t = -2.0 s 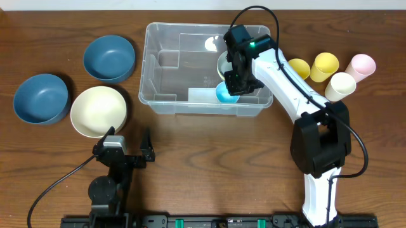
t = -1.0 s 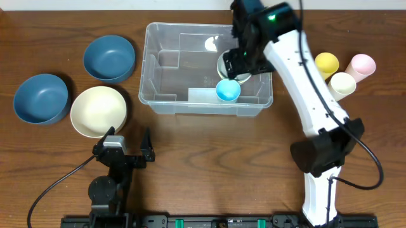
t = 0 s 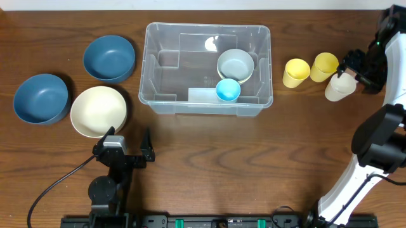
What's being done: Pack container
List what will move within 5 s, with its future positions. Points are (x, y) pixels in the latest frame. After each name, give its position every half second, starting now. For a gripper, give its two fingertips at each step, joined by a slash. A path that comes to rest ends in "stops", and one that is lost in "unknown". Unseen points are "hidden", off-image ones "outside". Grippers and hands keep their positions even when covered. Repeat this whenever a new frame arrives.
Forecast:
white cup: (340, 87) (337, 91) (334, 97) (311, 90) (280, 68) (247, 67) (231, 79) (229, 85) (227, 89) stops
robot's right gripper: (340, 76)/(362, 91) (340, 89)/(354, 100) (344, 105)/(344, 105) (325, 102)/(325, 102) (290, 69)/(290, 69) (257, 65)/(257, 65) (240, 80)/(240, 80) (240, 83)/(240, 83) (230, 83)/(250, 78) (252, 53)/(284, 52) (319, 45)/(344, 57)

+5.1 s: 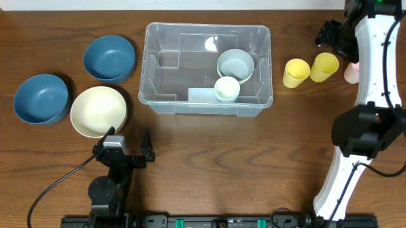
yellow cup: (324, 67) (323, 68) (321, 72) (329, 64) (270, 58) (233, 72) (226, 84) stops
robot's right gripper: (320, 47)/(344, 59) (325, 64)/(341, 75) (328, 80)/(328, 80) (340, 73)/(340, 73) (281, 57)/(281, 57) (239, 73)/(239, 73) (234, 82)/(241, 81) (233, 81)/(254, 78) (284, 55)/(309, 59) (304, 66)/(324, 72) (304, 80)/(310, 82)

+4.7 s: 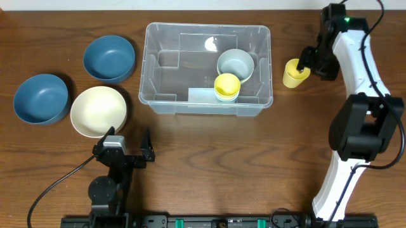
yellow cup: (296, 73) (296, 79) (310, 60) (259, 65) (231, 71) (229, 77) (227, 82) stops
robot's right gripper: (300, 72)/(320, 79) (307, 83)/(307, 83) (323, 60)/(323, 60) (262, 57)/(262, 57) (240, 75)/(240, 75) (229, 77)/(251, 75) (293, 53)/(317, 59) (373, 55)/(393, 70) (368, 65)/(383, 77) (362, 71)/(374, 81) (367, 79)/(367, 79)

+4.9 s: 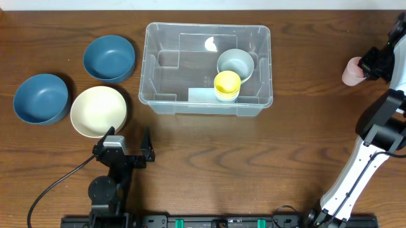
pink cup: (355, 72) (353, 62) (267, 38) (229, 69) (230, 79) (227, 81) stops
robot's left gripper: (114, 127)/(148, 129) (114, 127)/(148, 129) (114, 127)/(148, 129) (114, 127)/(148, 129) (114, 127)/(148, 129) (114, 127)/(148, 129) (114, 127)/(148, 129) (114, 127)/(148, 129) (111, 128)/(145, 128) (94, 133)/(130, 126) (109, 124)/(141, 121)
robot's right gripper: (367, 78)/(367, 78) (365, 62)/(365, 62) (277, 43)/(277, 43) (242, 70)/(242, 70) (233, 79)/(251, 77) (229, 63)/(259, 60) (304, 39)/(339, 49) (352, 42)/(388, 58) stops

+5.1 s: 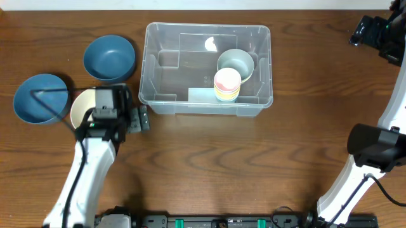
cream bowl: (99, 112) (99, 112) (99, 112) (98, 113) (93, 117) (91, 126) (102, 114) (114, 96) (133, 58) (164, 47) (174, 55)
robot's left gripper: (111, 116)/(142, 115) (107, 113)/(133, 115) (109, 115)/(129, 117) (113, 117)/(129, 119) (122, 118)/(122, 118) (121, 119)/(121, 118) (115, 114)/(115, 114) (138, 94)/(138, 94) (160, 64)/(160, 64) (192, 57)/(193, 57) (200, 63)/(200, 64)

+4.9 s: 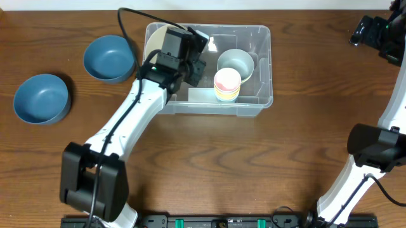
cream bowl: (172, 53) (183, 63) stops
dark blue bowl: (109, 59) (109, 59) (109, 59) (109, 59) (109, 59) (109, 59) (109, 59) (105, 60) (91, 66) (87, 63) (79, 56)
robot's left gripper: (197, 61)/(197, 62) (203, 73)/(204, 73) (200, 71)/(203, 74) (195, 65)/(203, 71) (127, 32)/(146, 37) (92, 50)/(110, 53) (102, 62)/(119, 72) (109, 71)/(123, 81) (118, 78)/(118, 79) (116, 73)/(116, 73) (101, 46)/(101, 47)

